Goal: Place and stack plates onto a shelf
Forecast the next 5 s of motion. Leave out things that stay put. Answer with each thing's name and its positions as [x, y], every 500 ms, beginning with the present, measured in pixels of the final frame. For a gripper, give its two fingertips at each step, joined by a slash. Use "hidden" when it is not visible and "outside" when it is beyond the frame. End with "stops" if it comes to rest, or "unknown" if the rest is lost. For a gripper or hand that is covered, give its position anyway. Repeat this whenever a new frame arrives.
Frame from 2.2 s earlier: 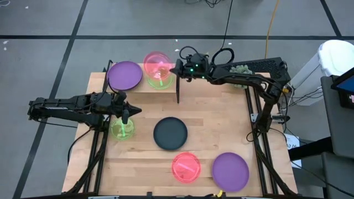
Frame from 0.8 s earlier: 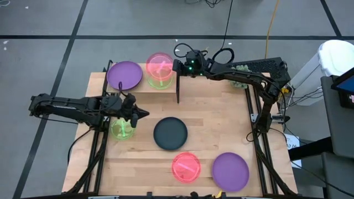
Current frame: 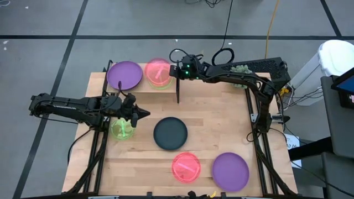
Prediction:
translucent pink plate: [158, 71] [160, 74] [159, 78] stops
robot's left gripper: [150, 113]/[150, 114] [150, 113]/[150, 114] [150, 113]/[150, 113] [148, 108]/[148, 109] [151, 102]/[152, 103] [158, 95]/[158, 96] [155, 90]/[155, 90] [153, 90]/[153, 90] [154, 92]/[154, 92] [159, 107]/[159, 107] [154, 125]/[154, 125]
robot's right gripper: [171, 73]/[171, 73] [172, 74]/[173, 74] [172, 73]/[173, 74] [174, 70]/[175, 70] [171, 88]/[171, 87] [178, 90]/[178, 90] [179, 88]/[179, 88] [180, 87]/[180, 87] [181, 86]/[181, 86] [180, 87]/[180, 87] [182, 100]/[182, 100]

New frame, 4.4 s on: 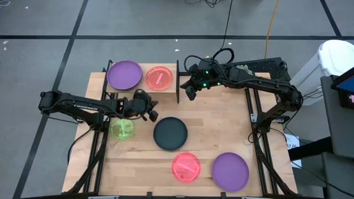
dark teal plate: [170, 133] [170, 133] [170, 133] [170, 133] [170, 133] [170, 133] [171, 133] [174, 133] [176, 133] [175, 127] [168, 111]
robot's left gripper: [158, 103]/[158, 103] [155, 123]/[155, 124] [149, 130]/[150, 131] [148, 133]/[151, 133] [148, 134]/[154, 134] [152, 137]/[157, 136] [155, 135]/[158, 135] [158, 133]/[158, 133] [160, 132]/[161, 132] [160, 127]/[160, 127] [154, 112]/[155, 112]
robot's right gripper: [180, 87]/[180, 87] [181, 97]/[181, 97] [191, 111]/[191, 111] [206, 126]/[206, 126] [207, 129]/[207, 129] [210, 125]/[210, 125] [209, 122]/[209, 122] [210, 123]/[210, 123] [211, 126]/[211, 126] [210, 125]/[210, 125] [210, 121]/[210, 121]

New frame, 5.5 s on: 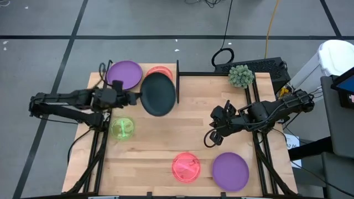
dark teal plate: [158, 94] [149, 83] [141, 71] [132, 62] [126, 60] [122, 64] [121, 68] [121, 70] [123, 74] stops
robot's left gripper: [142, 93]/[142, 93] [130, 82]/[130, 82] [124, 74]/[124, 74] [114, 65]/[114, 65] [108, 65]/[109, 65] [102, 70]/[103, 70] [103, 72]/[103, 72] [103, 73]/[104, 73] [103, 72]/[105, 71] [102, 72]/[107, 72] [116, 80]/[120, 81]
robot's right gripper: [210, 124]/[210, 124] [208, 120]/[208, 120] [207, 117]/[207, 117] [207, 113]/[207, 113] [207, 111]/[207, 111] [207, 111]/[207, 111] [207, 108]/[207, 108] stops

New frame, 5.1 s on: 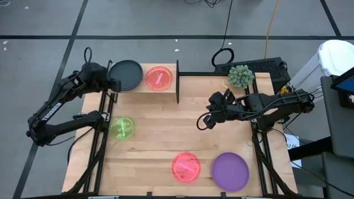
translucent green plate: [123, 128] [123, 128] [123, 128] [123, 128] [123, 128] [123, 128] [123, 128] [123, 128] [124, 126] [128, 124] [134, 122]
robot's left gripper: [117, 83]/[121, 83] [121, 97]/[124, 99] [129, 114]/[131, 118] [126, 124]/[130, 128] [128, 127]/[134, 131] [127, 131]/[133, 135] [129, 132]/[133, 135] [129, 133]/[133, 136] [130, 131]/[131, 133] [132, 132]/[132, 132] [135, 131]/[135, 131]

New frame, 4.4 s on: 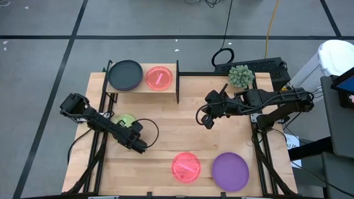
translucent green plate: [126, 125] [133, 122] [140, 119] [148, 119] [156, 119] [158, 120] [155, 128] [154, 142] [157, 142] [160, 141] [160, 139]
robot's left gripper: [132, 132]/[132, 132] [135, 132]/[135, 132] [142, 132]/[142, 132] [149, 135]/[149, 135] [150, 133]/[150, 134] [144, 125]/[143, 126] [138, 139]/[138, 140] [134, 149]/[134, 149] [139, 147]/[139, 148] stops
robot's right gripper: [202, 110]/[202, 110] [202, 110]/[202, 110] [202, 110]/[202, 110] [201, 113]/[201, 113] [188, 116]/[188, 116] [184, 105]/[185, 97] [186, 113]/[186, 101] [190, 134]/[186, 125] [184, 140]/[180, 132] [182, 138]/[178, 132] [178, 138]/[177, 136]

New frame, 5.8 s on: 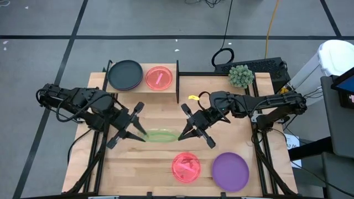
translucent green plate: [160, 135] [161, 126] [160, 110] [164, 91] [169, 73] [167, 65] [161, 65] [162, 59] [162, 60] [158, 67] [155, 75]
robot's left gripper: [148, 137]/[145, 142] [159, 109]/[155, 123] [154, 84]/[156, 95] [124, 79]/[131, 84] [127, 85]/[133, 92] [138, 93]/[140, 99] [136, 93]/[138, 96] [137, 99]/[138, 103] [141, 104]/[142, 108] stops
robot's right gripper: [178, 138]/[178, 138] [176, 133]/[176, 133] [174, 122]/[174, 122] [171, 102]/[171, 102] [174, 82]/[174, 82] [174, 76]/[174, 76] [163, 76]/[163, 76] [164, 68]/[164, 68] [159, 68]/[159, 68] [162, 76]/[162, 76] [162, 83]/[162, 83]

